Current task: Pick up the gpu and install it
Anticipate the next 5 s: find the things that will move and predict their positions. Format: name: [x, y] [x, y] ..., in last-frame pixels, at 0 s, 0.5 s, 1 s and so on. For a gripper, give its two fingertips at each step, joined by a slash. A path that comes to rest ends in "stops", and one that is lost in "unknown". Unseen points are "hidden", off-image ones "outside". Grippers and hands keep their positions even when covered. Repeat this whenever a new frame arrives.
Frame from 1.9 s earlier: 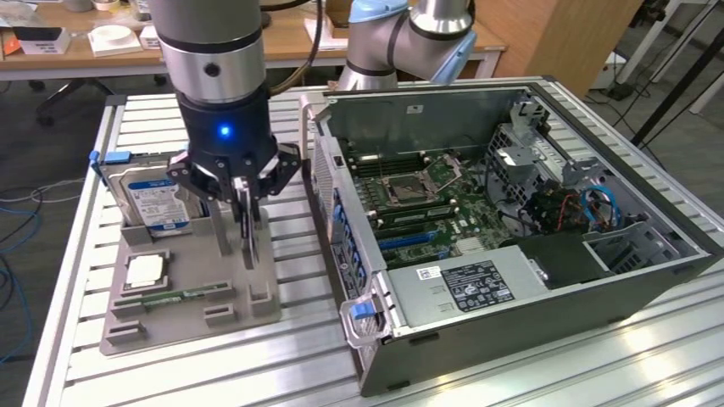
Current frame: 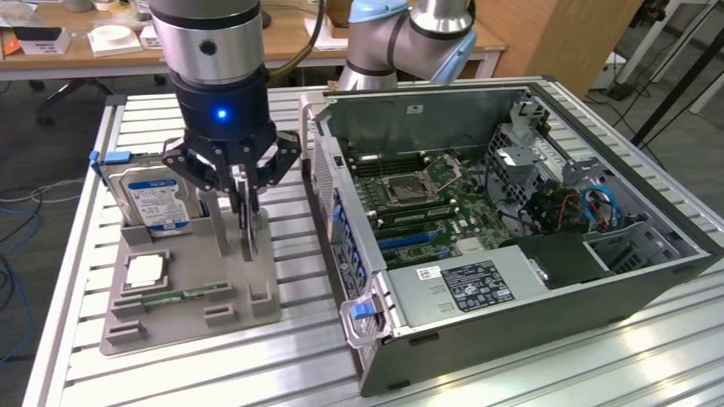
graphics card: [244, 214] [244, 212] [244, 211] [244, 209] [243, 207] [243, 206] [243, 204] stops

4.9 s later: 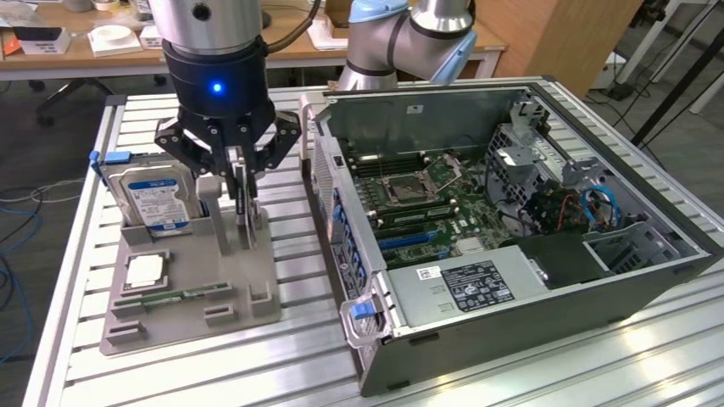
graphics card: [242, 199] [242, 199] [242, 197] [242, 193] [241, 188] [240, 184] [240, 182] [239, 179] [239, 176] [238, 169] [237, 161]
gripper: [251, 194]/[236, 195] [251, 194]/[236, 195] [251, 192]/[236, 193] [250, 188]/[235, 189] [250, 183]/[234, 184] [249, 179]/[233, 180] [249, 177]/[233, 178] [249, 177]/[233, 178] [248, 172]/[232, 173] [246, 162]/[230, 163] [245, 152]/[228, 153]

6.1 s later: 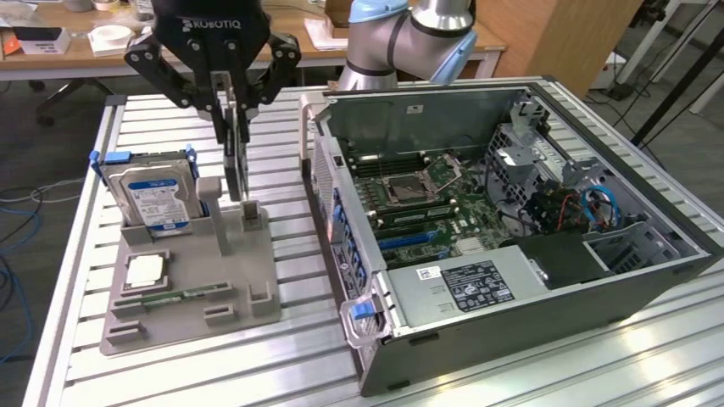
graphics card: [234, 144] [233, 139] [233, 135] [232, 133] [232, 131] [233, 128] [234, 126] [236, 123] [238, 121] [253, 122] [270, 126]
gripper: [243, 139]/[225, 140] [242, 135]/[225, 136] [242, 131]/[224, 132] [242, 129]/[223, 130] [241, 128]/[223, 129] [241, 126]/[223, 127] [240, 122]/[222, 122] [240, 119]/[222, 120] [249, 119]/[230, 119] [263, 120]/[245, 121] [279, 125]/[262, 126]

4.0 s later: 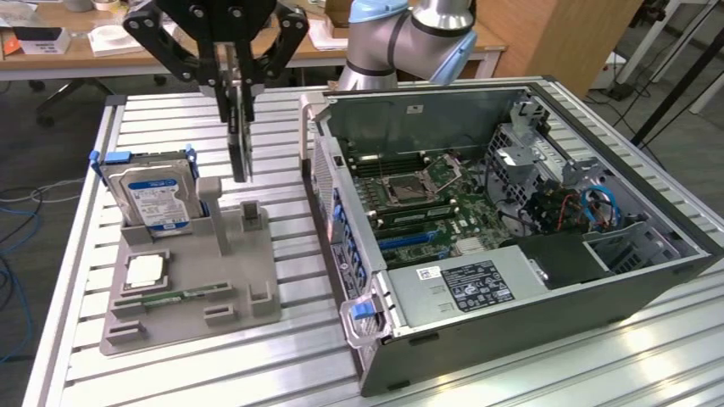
graphics card: [238, 121] [253, 122] [270, 126] [293, 128] [313, 128] [331, 129] [350, 129] [368, 129] [386, 130] [414, 130] [444, 130]
gripper: [249, 119]/[230, 119] [263, 120]/[245, 121] [279, 125]/[262, 126] [301, 127]/[285, 128] [319, 127]/[303, 128] [336, 128]/[320, 129] [354, 128]/[339, 129] [372, 129]/[357, 129] [388, 129]/[374, 130] [404, 129]/[390, 130] [447, 130]/[434, 131]

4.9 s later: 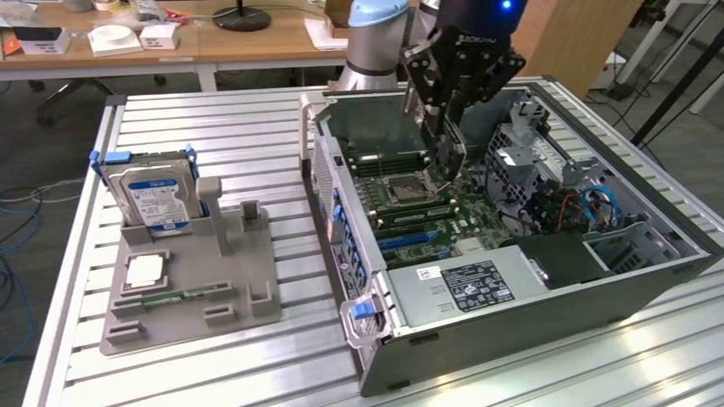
graphics card: [442, 130] [450, 130] [463, 129] [474, 129] stops
gripper: [440, 130]/[426, 131] [456, 130]/[443, 131] [467, 130]/[455, 131] [479, 130]/[467, 130] stops

